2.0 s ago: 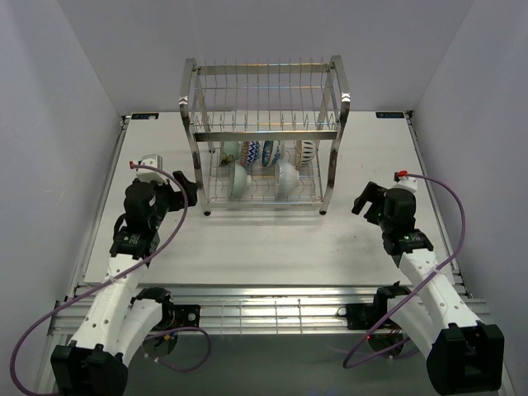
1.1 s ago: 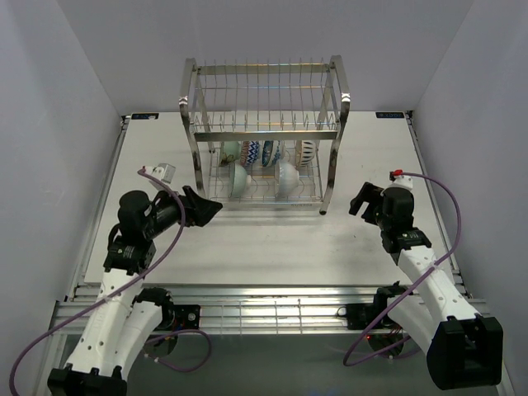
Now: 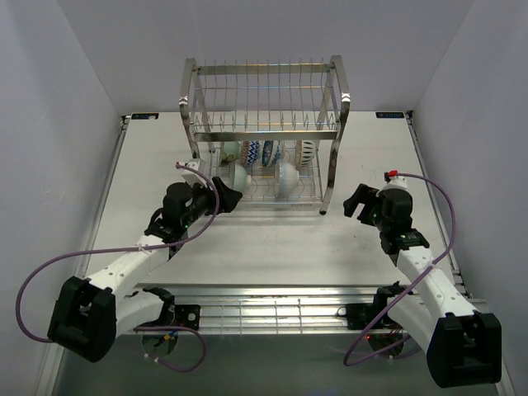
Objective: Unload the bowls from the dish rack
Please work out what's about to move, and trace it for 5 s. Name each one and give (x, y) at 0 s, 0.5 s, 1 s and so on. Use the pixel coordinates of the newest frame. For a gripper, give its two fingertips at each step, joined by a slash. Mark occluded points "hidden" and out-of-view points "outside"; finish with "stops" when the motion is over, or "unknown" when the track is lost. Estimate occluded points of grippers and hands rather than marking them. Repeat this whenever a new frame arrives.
pale green bowl: (239, 180) (239, 180) (239, 180) (239, 180) hidden hidden hidden hidden (245, 177) (248, 176) (251, 178)
robot's left gripper: (224, 194)/(242, 194) (230, 190)/(246, 190) (230, 187)/(249, 185) (235, 184)/(257, 183) (230, 181)/(254, 179) (228, 184)/(251, 182) (232, 180)/(249, 178) (236, 184)/(252, 182) (246, 184)/(256, 183) (247, 187)/(259, 187) (241, 188)/(260, 188)

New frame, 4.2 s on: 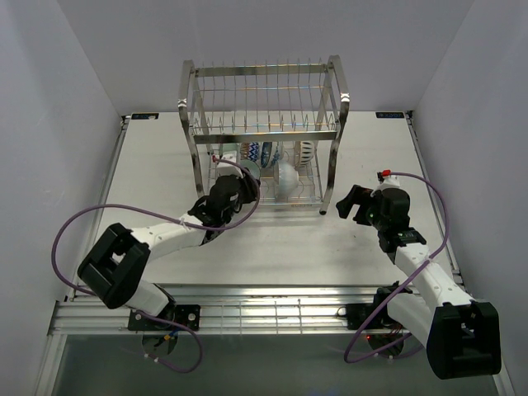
pale green bowl: (247, 176) (249, 177) (252, 178) (253, 179) (253, 180) (255, 184) (258, 193) (256, 209) (284, 233) (301, 230) (312, 241)
robot's left gripper: (249, 182)/(259, 181) (245, 189)/(261, 188) (238, 183)/(259, 182) (227, 190)/(249, 186) (236, 182)/(244, 180) (235, 181)/(237, 181) (241, 191)/(242, 191) (241, 206)/(243, 206) (269, 224)/(271, 225) (286, 223)/(288, 223) (297, 231)/(299, 232)
robot's right gripper: (338, 203)/(361, 208) (338, 203)/(361, 208) (338, 203)/(361, 208) (338, 204)/(361, 208) (337, 205)/(360, 209) (337, 205)/(360, 209) (342, 202)/(365, 207) (337, 210)/(352, 212) (313, 222)/(328, 221) (310, 232)/(326, 232) (318, 238)/(320, 238)

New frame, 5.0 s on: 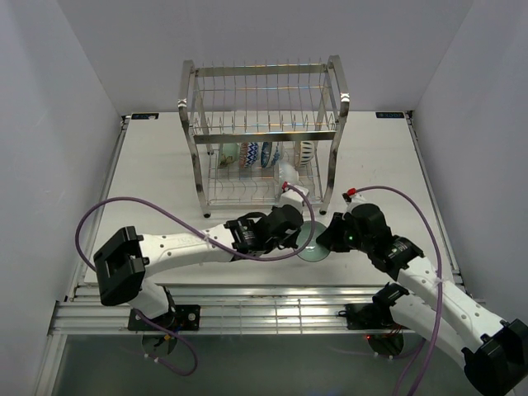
pale green bowl: (312, 241) (338, 231) (364, 220) (375, 169) (364, 159) (362, 158) stops
robot's left gripper: (297, 231)/(299, 232) (276, 216)/(303, 227) (237, 203)/(264, 210) (238, 194)/(263, 203) (238, 190)/(263, 201) (239, 191)/(264, 203) (239, 192)/(264, 203) (244, 194)/(268, 204) (262, 201)/(283, 206) (273, 185)/(293, 187) (279, 180)/(291, 181)
robot's right gripper: (318, 238)/(320, 238) (331, 237)/(333, 237) (373, 228)/(375, 229) (383, 176)/(385, 177) (372, 166)/(373, 167) (361, 162)/(368, 168) (360, 154)/(376, 167) (370, 157)/(386, 171) (354, 196)/(369, 206) (347, 206)/(361, 214) (344, 208)/(358, 216)

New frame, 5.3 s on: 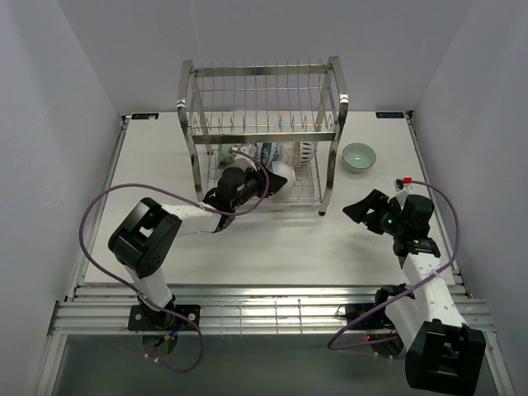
plain white bowl: (283, 180) (280, 182) (281, 184) (282, 186) (279, 201) (275, 219) (275, 238) (286, 249) (287, 252) (291, 251) (296, 250)
robot's left gripper: (281, 179)/(285, 179) (279, 180)/(281, 180) (283, 182)/(284, 182) (286, 182)/(287, 182) (282, 195)/(283, 196) (280, 220)/(280, 221) (277, 259)/(278, 260) (287, 267)/(288, 269) (296, 274)/(296, 277) (300, 271)/(301, 273) (289, 257)/(296, 280)
robot's right gripper: (345, 208)/(359, 216) (345, 211)/(359, 219) (345, 212)/(359, 220) (345, 212)/(359, 220) (345, 211)/(360, 219) (345, 208)/(360, 214) (319, 210)/(334, 210) (290, 237)/(305, 232) (292, 245)/(306, 239) (300, 246)/(302, 245) (308, 246)/(309, 246)

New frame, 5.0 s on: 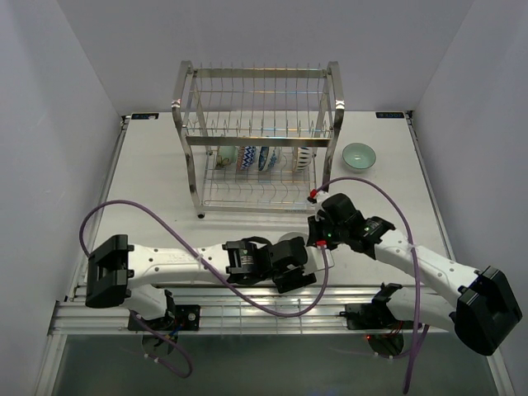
plain white bowl: (295, 251) (326, 235) (364, 207) (380, 149) (376, 132) (361, 142) (360, 148) stops
robot's left gripper: (290, 258)/(297, 280) (273, 236)/(284, 258) (237, 190)/(256, 200) (231, 187)/(250, 194) stops
robot's right gripper: (307, 247)/(308, 246) (342, 231)/(343, 231) (377, 219)/(379, 219) (392, 155)/(394, 156) (388, 141)/(390, 142) (375, 149)/(376, 149) (374, 154)/(375, 154) (368, 151)/(377, 154) (376, 152)/(380, 153) (374, 156)/(378, 157) (371, 137)/(388, 145)

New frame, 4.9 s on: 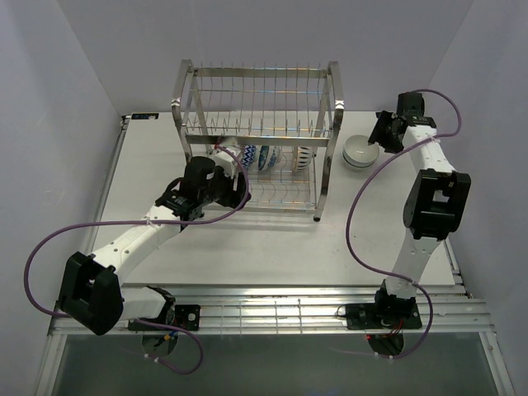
robot's left gripper: (232, 187)/(250, 195) (232, 190)/(250, 195) (250, 204)/(264, 204) (273, 199)/(286, 196) (283, 180)/(295, 176) (291, 165)/(303, 162) (295, 156)/(306, 153) (300, 155)/(304, 154) (302, 152)/(304, 151) (302, 150)/(304, 149) (306, 150)/(307, 150)
robot's right gripper: (370, 144)/(385, 150) (364, 164)/(380, 172) (354, 183)/(368, 192) (346, 199)/(359, 207) (344, 202)/(355, 208) (341, 204)/(350, 209) (340, 205)/(348, 211) stops

